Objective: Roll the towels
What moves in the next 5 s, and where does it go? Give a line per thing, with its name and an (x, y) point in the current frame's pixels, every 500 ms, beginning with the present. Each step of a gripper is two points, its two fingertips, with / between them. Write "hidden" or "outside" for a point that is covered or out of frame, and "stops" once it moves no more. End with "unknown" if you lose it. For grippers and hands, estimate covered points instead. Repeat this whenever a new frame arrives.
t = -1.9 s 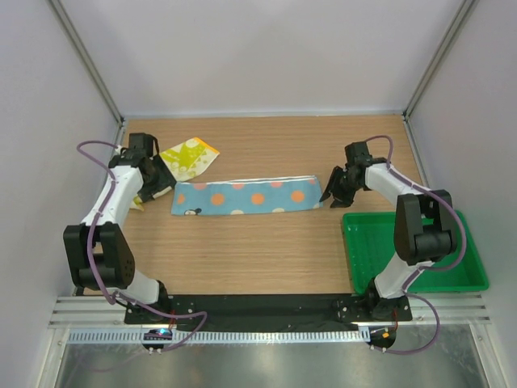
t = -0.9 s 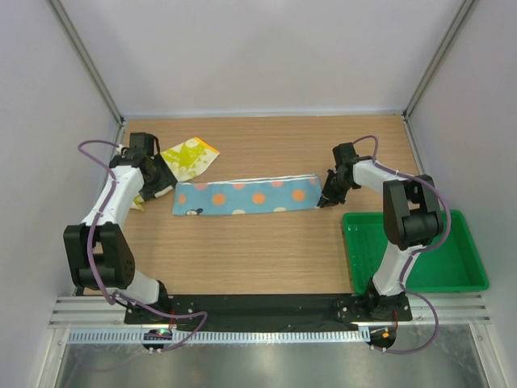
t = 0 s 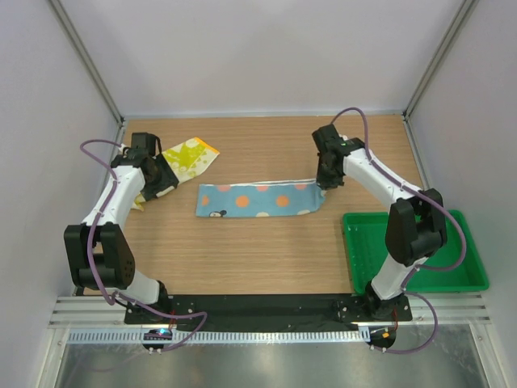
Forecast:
blue polka-dot towel: (259, 199) (245, 200) (241, 200) (237, 200) (233, 201) (233, 201) (233, 201) (233, 201) (232, 201) stops
robot's left gripper: (159, 196)/(175, 186) (159, 196)/(175, 186) (159, 197)/(175, 186) (160, 197)/(176, 186) (160, 196)/(176, 186) (161, 196)/(177, 186) (194, 199)/(209, 193) (202, 205)/(212, 201) (205, 203)/(205, 203) (193, 203)/(199, 201) (187, 204)/(199, 201)
robot's right gripper: (324, 188)/(325, 188) (263, 182)/(264, 182) (238, 183)/(239, 183) (223, 190)/(224, 190) (203, 210)/(213, 208) (188, 200)/(208, 196) (256, 195)/(267, 195) (264, 214)/(275, 213) (265, 215)/(277, 215) (266, 216)/(280, 215) (255, 184)/(263, 185)

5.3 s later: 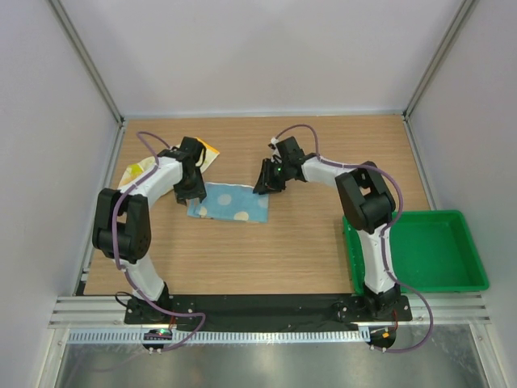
blue polka-dot towel: (228, 202) (236, 211) (243, 218) (244, 219) (244, 220) (244, 220) (244, 220) (242, 217) (240, 214) stops
robot's left gripper: (188, 204)/(200, 201) (189, 205)/(200, 202) (187, 196)/(198, 194) (211, 189)/(232, 191) (234, 210)/(250, 215) (256, 238)/(263, 242) (258, 248)/(270, 257) (260, 249)/(271, 257) (260, 246)/(261, 246) (256, 246)/(257, 246) (251, 246)/(251, 246)
robot's right gripper: (255, 192)/(260, 193) (263, 200)/(268, 201) (268, 222)/(275, 224) (276, 194)/(299, 195) (299, 203)/(324, 207) (310, 204)/(337, 210) (311, 207)/(338, 214) (310, 207)/(336, 214) (289, 211)/(313, 218) (270, 219)/(288, 228) (276, 225)/(277, 225)

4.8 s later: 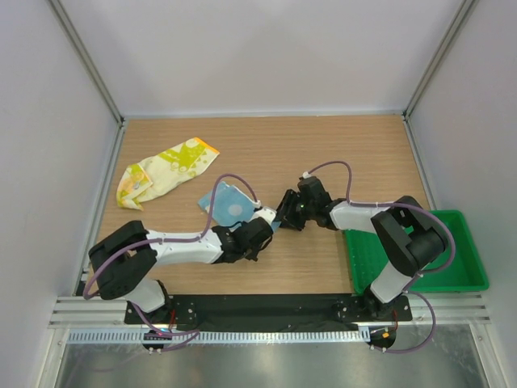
blue polka-dot towel: (238, 212) (243, 212) (247, 216) (251, 221) (251, 224) (250, 223) (250, 223) (247, 226) stops
robot's left gripper: (253, 247)/(254, 247) (252, 244)/(253, 245) (253, 251)/(254, 251) (270, 250)/(270, 251) (264, 252)/(265, 252) (265, 242)/(265, 242) (256, 242)/(256, 242) (251, 251)/(252, 250) (253, 247)/(254, 247) (252, 248)/(253, 248) (230, 241)/(240, 240)
robot's right gripper: (270, 220)/(279, 225) (282, 224)/(283, 224) (295, 206)/(314, 211) (312, 195)/(331, 201) (301, 199)/(318, 203) (290, 205)/(304, 208) (282, 209)/(293, 210) (266, 219)/(275, 220) (256, 226)/(263, 227) (259, 229)/(265, 230) (259, 228)/(266, 229)

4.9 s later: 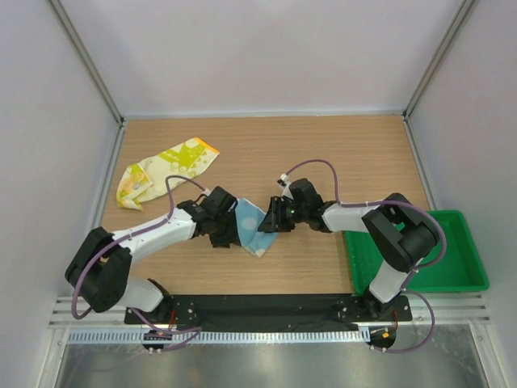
blue polka-dot towel: (246, 226) (246, 226) (246, 223) (246, 221) (246, 221) (251, 224) (263, 234) (265, 235) (261, 233) (255, 231) (251, 228)
robot's left gripper: (231, 245)/(240, 243) (255, 238)/(266, 242) (261, 244)/(270, 249) (257, 247)/(268, 255) (260, 250)/(262, 251) (263, 252)/(264, 252) (272, 256)/(273, 256) (277, 252)/(278, 252) (273, 249)/(274, 249) (267, 246)/(268, 245) (264, 241)/(264, 241)
robot's right gripper: (259, 228)/(265, 229) (260, 229)/(266, 230) (260, 229)/(267, 230) (260, 229)/(267, 230) (262, 226)/(268, 227) (275, 218)/(282, 220) (283, 204)/(290, 205) (289, 199)/(298, 200) (288, 213)/(297, 214) (284, 222)/(292, 224) (272, 234)/(282, 235)

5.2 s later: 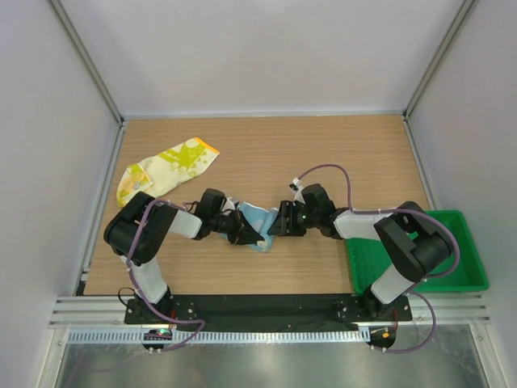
robot's left gripper: (263, 241)/(263, 240) (262, 241)/(263, 240) (261, 241)/(262, 240) (251, 239)/(255, 236) (252, 233)/(258, 234) (260, 240)/(266, 243) (261, 247)/(266, 249) (263, 251)/(271, 256) (263, 254)/(269, 258) (258, 253)/(274, 261) (257, 254)/(262, 256)
robot's right gripper: (268, 232)/(278, 233) (262, 228)/(273, 229) (263, 228)/(268, 229) (263, 227)/(268, 228) (263, 228)/(267, 229) (263, 232)/(268, 232) (264, 233)/(269, 234) (264, 234)/(269, 235) (264, 234)/(269, 235) (263, 235)/(268, 235) (260, 235)/(265, 236)

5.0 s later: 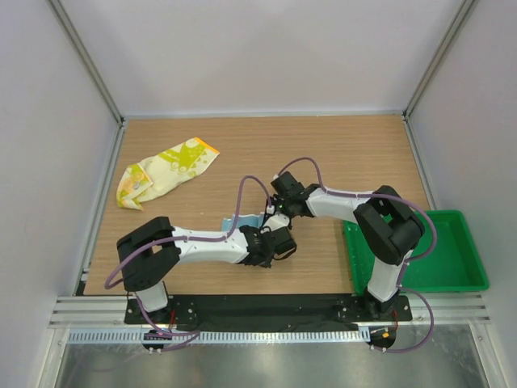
robot's left gripper: (257, 254)/(262, 256) (255, 257)/(260, 259) (259, 259)/(262, 261) (258, 262)/(261, 262) (255, 262)/(257, 262) (255, 263)/(257, 262) (242, 252)/(253, 253) (239, 244)/(256, 250) (248, 247)/(266, 256) (252, 255)/(262, 260) (253, 258)/(256, 259)
robot's right gripper: (260, 235)/(265, 236) (255, 236)/(266, 239) (261, 224)/(283, 230) (263, 218)/(279, 226) (261, 234)/(272, 240) (256, 239)/(260, 241) (258, 234)/(261, 235) (257, 236)/(261, 237) (258, 240)/(262, 240) (257, 241)/(261, 242) (253, 237)/(271, 241)

